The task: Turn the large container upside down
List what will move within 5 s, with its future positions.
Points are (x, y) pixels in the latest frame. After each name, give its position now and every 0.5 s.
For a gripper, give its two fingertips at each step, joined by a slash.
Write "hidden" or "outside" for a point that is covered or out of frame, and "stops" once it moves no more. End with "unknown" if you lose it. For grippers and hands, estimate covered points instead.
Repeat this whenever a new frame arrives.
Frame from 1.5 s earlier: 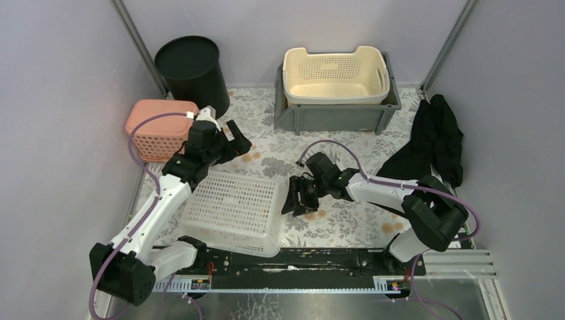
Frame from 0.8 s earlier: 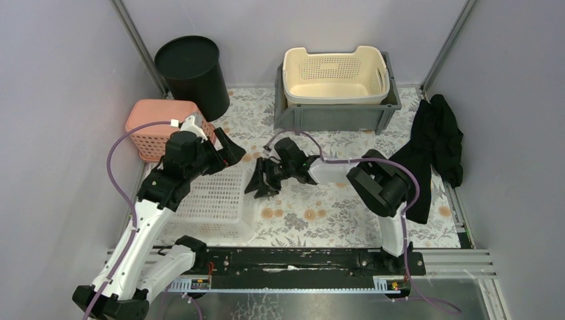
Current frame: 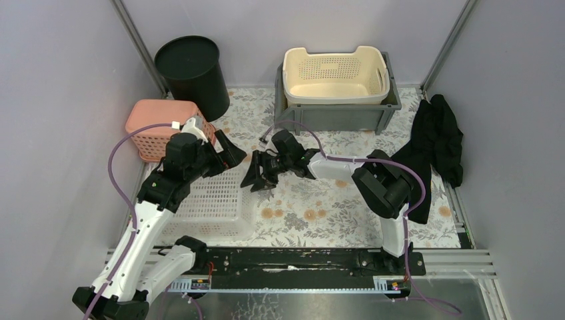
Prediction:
white perforated basket: (202, 204) (197, 204) (191, 203) (184, 202) (175, 202) stops
robot's left gripper: (224, 161)/(244, 152) (224, 160)/(244, 152) (220, 170)/(241, 160) (221, 184)/(241, 172) (221, 184)/(241, 172) (221, 183)/(241, 171) (221, 182)/(241, 170) (221, 178)/(242, 166) (222, 173)/(242, 162) (226, 177)/(247, 167) (230, 176)/(250, 166)
robot's right gripper: (241, 186)/(251, 190) (247, 198)/(252, 200) (241, 211)/(247, 214) (223, 206)/(229, 209) (212, 200)/(219, 204) (222, 201)/(231, 205) (212, 188)/(220, 193) (210, 186)/(217, 192) (241, 191)/(250, 196) (270, 213)/(285, 213) (272, 214)/(288, 214)

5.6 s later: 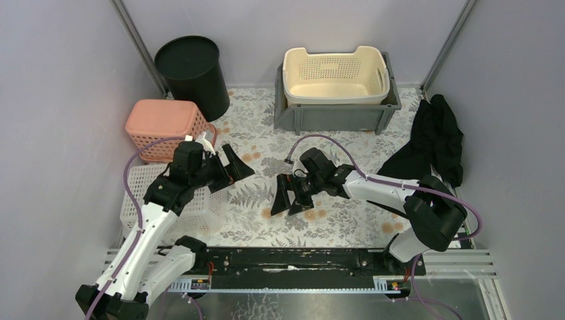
robot's left gripper: (234, 180)/(253, 171) (235, 182)/(253, 173) (236, 181)/(255, 172) (238, 181)/(256, 172) (240, 182)/(258, 172) (241, 182)/(258, 173) (242, 182)/(259, 172) (242, 183)/(258, 173) (241, 184)/(257, 175) (241, 186)/(257, 177) (242, 155)/(261, 145)
robot's right gripper: (272, 213)/(288, 213) (272, 213)/(288, 213) (270, 212)/(287, 213) (270, 212)/(287, 213) (270, 212)/(287, 213) (270, 212)/(287, 213) (270, 212)/(287, 213) (267, 207)/(284, 208) (258, 164)/(277, 162) (252, 134)/(272, 129) (307, 90)/(328, 93)

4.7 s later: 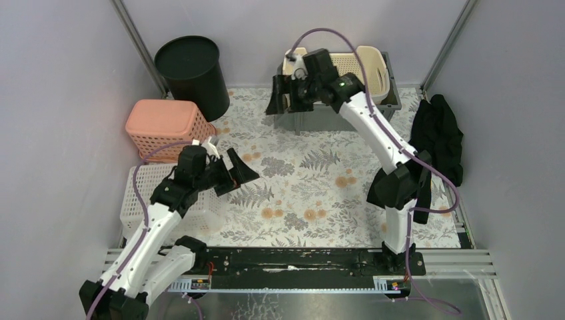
large cream basket: (335, 78) (335, 78) (335, 78) (335, 78) (335, 78) (335, 78) (335, 78) (335, 79) (335, 78) (335, 66) (335, 41)
robot's left gripper: (241, 184)/(258, 174) (249, 126)/(268, 116) (270, 115)/(291, 107) (267, 96)/(289, 89) (264, 95)/(285, 88) (263, 95)/(284, 88) (270, 92)/(283, 87) (276, 89)/(280, 88) (277, 89)/(281, 87) (276, 80)/(281, 79) (269, 53)/(273, 51)
robot's right gripper: (267, 113)/(287, 111) (339, 80)/(357, 84) (381, 79)/(396, 83) (378, 88)/(392, 93) (377, 90)/(391, 95) (374, 95)/(386, 99) (378, 95)/(383, 97) (379, 95)/(383, 97) (378, 94)/(383, 96) (381, 84)/(386, 86) (387, 63)/(392, 65)

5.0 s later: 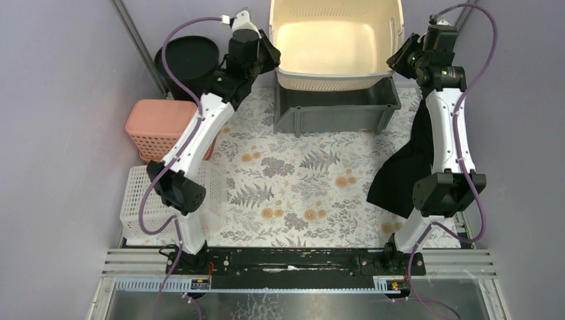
large cream basket: (335, 38) (321, 72) (311, 133) (309, 152) (310, 166) stops
robot's left gripper: (268, 51)/(272, 49) (253, 97)/(258, 95) (246, 154)/(250, 152) (248, 176)/(252, 175) (243, 183)/(253, 179) (239, 185)/(256, 178) (235, 183)/(254, 175) stops
robot's right gripper: (387, 61)/(392, 64) (383, 93)/(389, 95) (368, 155)/(373, 157) (363, 178)/(367, 180) (363, 183)/(368, 186) (358, 177)/(372, 183) (360, 170)/(376, 177) (362, 164)/(379, 170) (356, 149)/(371, 154) (324, 162)/(339, 160) (303, 203)/(317, 189)

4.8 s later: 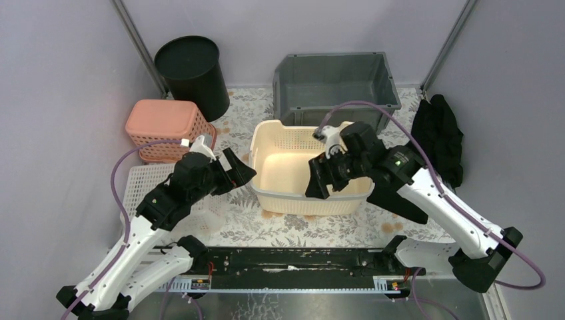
large cream basket: (312, 168) (312, 168) (312, 168) (313, 170) (315, 176) (314, 180) (302, 175) (298, 170) (282, 169) (282, 170) (285, 174)
robot's left gripper: (234, 179)/(254, 171) (234, 179)/(254, 171) (233, 180)/(254, 172) (230, 182)/(251, 173) (227, 180)/(248, 172) (224, 180)/(245, 172) (220, 175)/(240, 167) stops
robot's right gripper: (306, 194)/(321, 182) (303, 204)/(318, 188) (304, 211)/(317, 193) (303, 215)/(309, 203) (296, 211)/(297, 209) (282, 203)/(284, 201) (265, 183)/(267, 182) (278, 161)/(280, 161) (280, 151)/(281, 152) (290, 146)/(290, 147) (295, 155)/(295, 156)

